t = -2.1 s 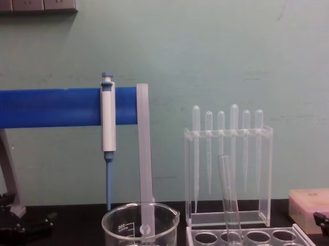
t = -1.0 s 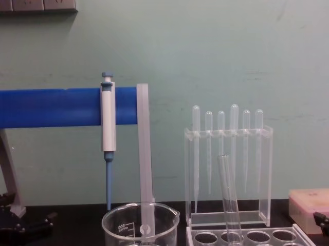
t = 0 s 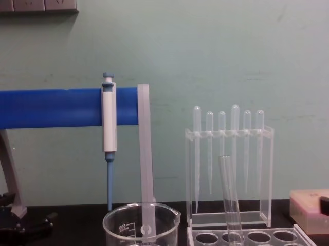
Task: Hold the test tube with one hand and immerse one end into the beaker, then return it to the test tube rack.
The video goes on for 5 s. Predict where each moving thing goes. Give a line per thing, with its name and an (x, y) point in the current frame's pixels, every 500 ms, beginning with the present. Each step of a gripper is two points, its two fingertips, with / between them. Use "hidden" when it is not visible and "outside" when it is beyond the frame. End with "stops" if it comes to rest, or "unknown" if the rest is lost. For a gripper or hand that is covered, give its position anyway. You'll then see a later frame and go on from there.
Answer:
glass test tube: (233, 227) (233, 227) (233, 227) (233, 227) (236, 226) (240, 218) (241, 189) (243, 153) (242, 149) stops
robot's right gripper: (328, 206)/outside (249, 190)/(284, 172) (212, 188)/(246, 180) (201, 189)/(232, 182) (208, 185)/(225, 181) (215, 173)/(222, 172) (216, 143)/(224, 141) (218, 104)/(225, 101) stops

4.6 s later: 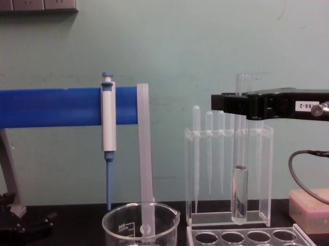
glass test tube: (242, 149) (242, 149) (242, 150) (239, 148) (213, 142) (160, 130) (145, 159) (141, 192) (139, 210) (142, 212) (142, 212)
robot's right gripper: (216, 103)/(224, 101) (216, 103)/(224, 101) (216, 104)/(224, 101) (216, 103)/(224, 101) (185, 87)/(192, 85) (129, 79)/(138, 77) (112, 115)/(121, 112) (113, 150)/(122, 145) (112, 170)/(121, 164) (115, 171)/(124, 165) (115, 170)/(124, 165)

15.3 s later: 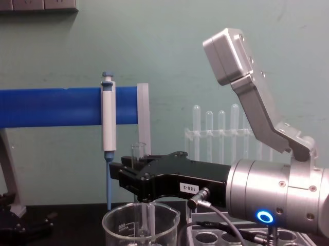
glass test tube: (142, 212) (142, 212) (142, 212) (142, 212) (142, 212) (143, 206) (138, 185) (145, 150) (170, 122) (223, 129) (242, 159)
robot's right gripper: (115, 170)/(124, 165) (115, 170)/(124, 165) (115, 170)/(124, 165) (115, 170)/(124, 165) (115, 170)/(124, 165) (116, 170)/(125, 164) (110, 141)/(119, 136) (110, 107)/(119, 103) (142, 70)/(151, 68) (201, 81)/(209, 78) (216, 118)/(223, 114)

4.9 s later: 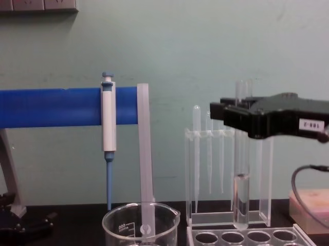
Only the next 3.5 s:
glass test tube: (243, 155) (240, 177) (238, 198) (237, 217) (236, 225) (233, 227) (242, 227) (242, 227)
robot's right gripper: (215, 112)/(223, 108) (213, 133)/(221, 128) (212, 153)/(220, 149) (211, 173)/(219, 168) (210, 186)/(220, 180) (203, 160)/(229, 145) (264, 120)/(301, 106) outside

